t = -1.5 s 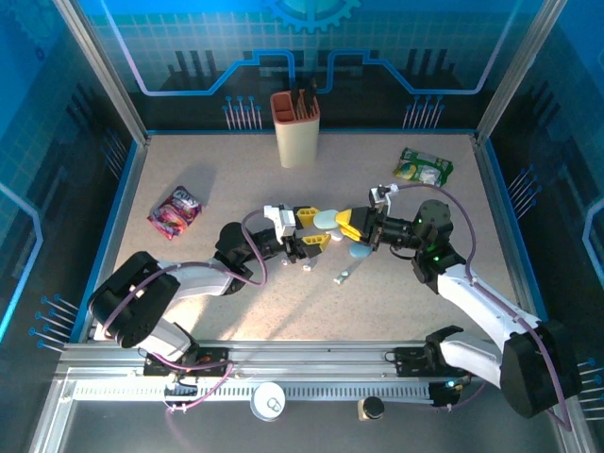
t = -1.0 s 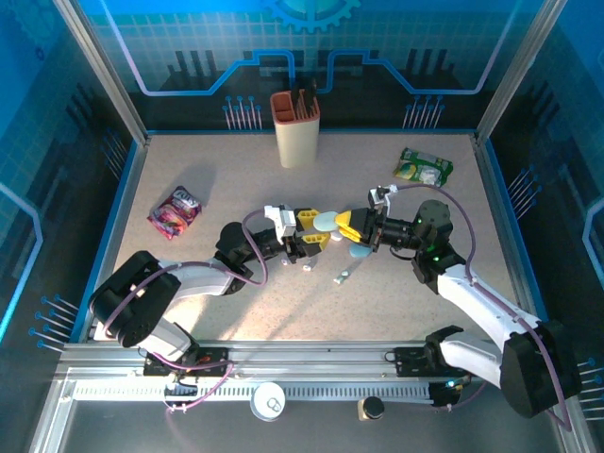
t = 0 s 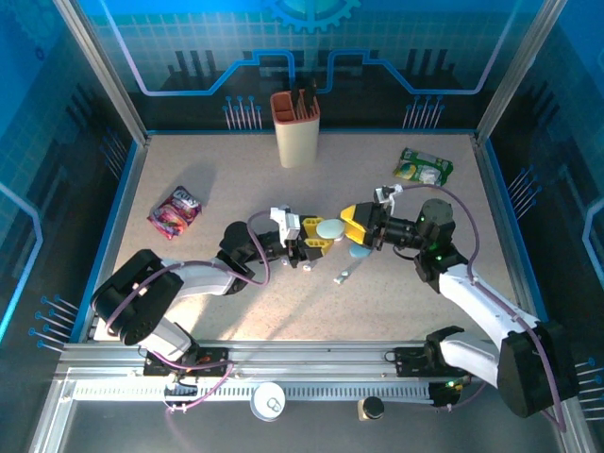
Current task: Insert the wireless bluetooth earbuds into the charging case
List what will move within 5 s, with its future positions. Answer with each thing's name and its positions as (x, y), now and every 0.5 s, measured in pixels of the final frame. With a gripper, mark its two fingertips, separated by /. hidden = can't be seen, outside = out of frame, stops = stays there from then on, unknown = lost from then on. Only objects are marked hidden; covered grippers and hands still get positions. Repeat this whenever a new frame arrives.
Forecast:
mint green charging case: (330, 228) (329, 236) (328, 244) (326, 250) (325, 250) (322, 249) (314, 241) stops
robot's left gripper: (331, 228)/(333, 240) (327, 241)/(329, 253) (326, 248)/(328, 260) (325, 252)/(326, 264) (325, 255)/(325, 267) (324, 253)/(324, 265) (313, 243)/(315, 256) stops
robot's right gripper: (343, 215)/(342, 225) (350, 226)/(359, 223) (327, 259)/(342, 236) (331, 251)/(348, 230) (332, 242)/(350, 224) (336, 246)/(352, 225) (359, 248)/(375, 252) (345, 276)/(354, 284) (339, 276)/(347, 283) (335, 277)/(343, 283) (336, 278)/(341, 282)

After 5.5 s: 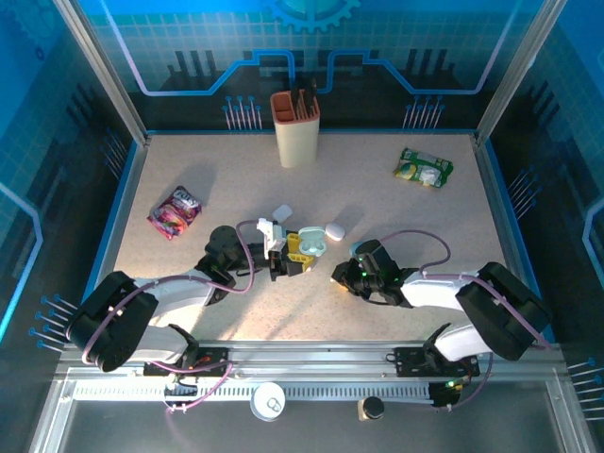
robot's left gripper: (313, 245)/(314, 257) (313, 245)/(314, 257) (313, 245)/(315, 258) (313, 247)/(315, 259) (313, 247)/(315, 258) (317, 239)/(321, 250) (318, 238)/(322, 249) (319, 239)/(323, 249) (320, 238)/(323, 249) (319, 238)/(323, 248) (314, 240)/(318, 250)
robot's right gripper: (335, 275)/(340, 279) (337, 273)/(340, 275) (355, 257)/(359, 258) (368, 268)/(372, 268) (367, 259)/(372, 260) (341, 238)/(346, 238) (318, 233)/(323, 232) (317, 238)/(322, 237) (317, 240)/(322, 240) (316, 238)/(329, 236) (357, 255)/(368, 258)

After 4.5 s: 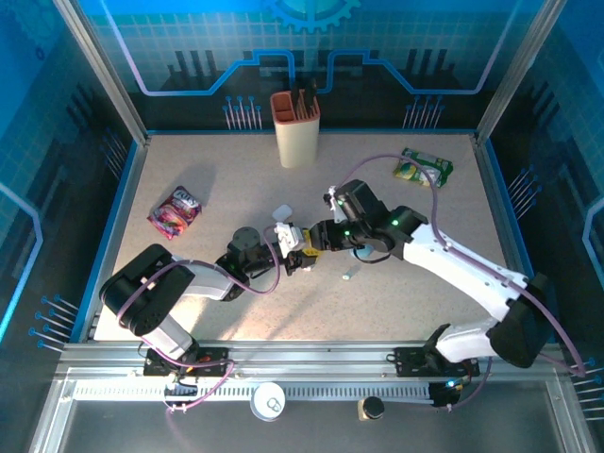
mint green charging case: (321, 236) (318, 236) (316, 236) (313, 236) (310, 234) (300, 228) (279, 217) (277, 216) (278, 217) (280, 220) (287, 228)
mint green earbud: hidden hidden hidden (308, 241) (305, 240) (295, 235) (276, 224) (274, 224) (274, 225) (276, 227) (283, 233)
robot's left gripper: (319, 238)/(323, 248) (314, 239)/(319, 250) (312, 238)/(316, 249) (312, 240)/(316, 250) (312, 240)/(317, 251) (300, 233)/(305, 243) (278, 223)/(284, 231) (277, 222)/(283, 230) (277, 222)/(283, 230) (279, 225)/(285, 233) (288, 232)/(292, 241)
robot's right gripper: (314, 239)/(327, 237) (356, 251)/(368, 253) (344, 265)/(356, 267) (338, 266)/(349, 268) (340, 272)/(351, 273) (341, 271)/(357, 270) (340, 271)/(355, 264) (344, 276)/(353, 271) (346, 278)/(352, 273) (347, 276)/(351, 273) (335, 253)/(340, 251)

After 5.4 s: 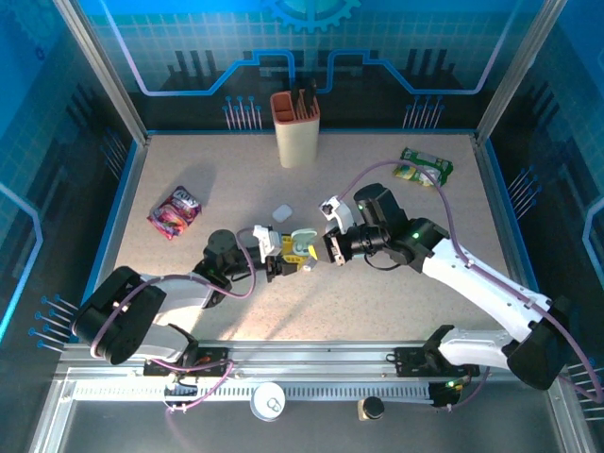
mint green charging case: (303, 242) (306, 245) (306, 245) (306, 244) (306, 243) (305, 242) (305, 243) (306, 246) (312, 242) (318, 238) (325, 234)
robot's left gripper: (304, 246)/(307, 256) (307, 249)/(309, 260) (307, 249)/(309, 260) (307, 248)/(309, 259) (306, 247)/(309, 258) (307, 245)/(309, 256) (307, 246)/(309, 257) (307, 245)/(309, 256) (307, 239)/(310, 250) (308, 239)/(310, 250) (304, 229)/(311, 261)
robot's right gripper: (312, 249)/(315, 247) (314, 245)/(317, 243) (315, 247)/(318, 245) (313, 248)/(316, 246) (313, 245)/(321, 242) (311, 239)/(323, 234) (306, 233)/(317, 227) (313, 236)/(325, 232) (311, 243)/(321, 248) (310, 240)/(313, 243) (331, 235)/(334, 238)

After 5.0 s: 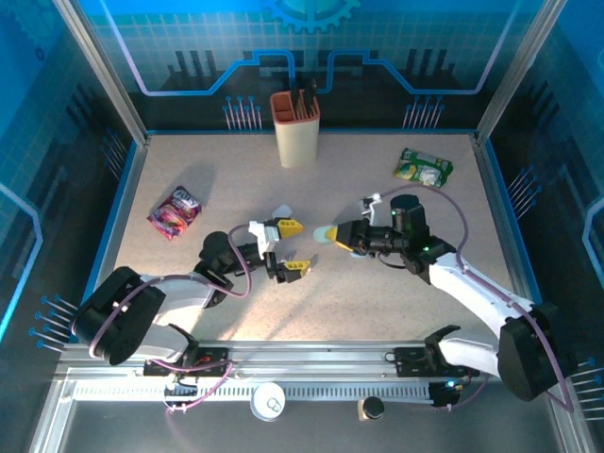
mint green charging case: (325, 234) (358, 236) (377, 237) stops
white charging case: (282, 213) (282, 213) (282, 213) hidden hidden hidden hidden hidden (310, 232) (312, 235) (316, 231)
robot's left gripper: (304, 229)/(311, 261) (296, 229)/(308, 261) (280, 213)/(303, 234) (268, 201)/(295, 216) (271, 204)/(292, 219) (274, 213)/(287, 223) (276, 213)/(285, 221) (286, 226)/(293, 237) (306, 229)/(311, 243) (314, 230)/(318, 244) (313, 226)/(321, 251)
robot's right gripper: (330, 236)/(333, 238) (377, 232)/(380, 235) (379, 235)/(384, 240) (387, 222)/(402, 231) (386, 229)/(403, 236) (386, 229)/(403, 237) (381, 224)/(397, 230) (347, 224)/(363, 223) (334, 227)/(349, 225) (319, 232)/(330, 231) (320, 232)/(324, 232)

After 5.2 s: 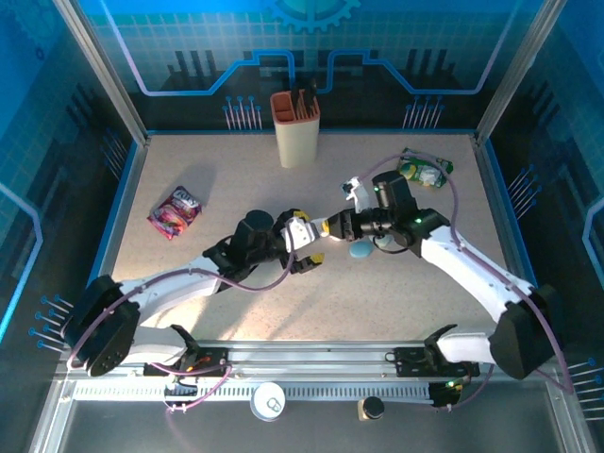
white charging case: (317, 227) (330, 221) (326, 229) (321, 236) (312, 232) (296, 224) (281, 217) (276, 218) stops
robot's left gripper: (309, 221)/(322, 254) (312, 232)/(320, 259) (319, 239)/(319, 259) (320, 241)/(320, 249) (321, 244)/(321, 249) (308, 241)/(309, 246) (279, 225)/(281, 228) (271, 227)/(274, 231) stops
robot's right gripper: (326, 226)/(329, 225) (345, 217)/(346, 214) (334, 234)/(334, 230) (329, 235)/(329, 232) (328, 225)/(333, 210) (337, 206)/(349, 197) (317, 242)/(331, 240) (287, 254)/(300, 251) (293, 266)/(305, 262) (303, 274)/(311, 271) (309, 278)/(314, 276)

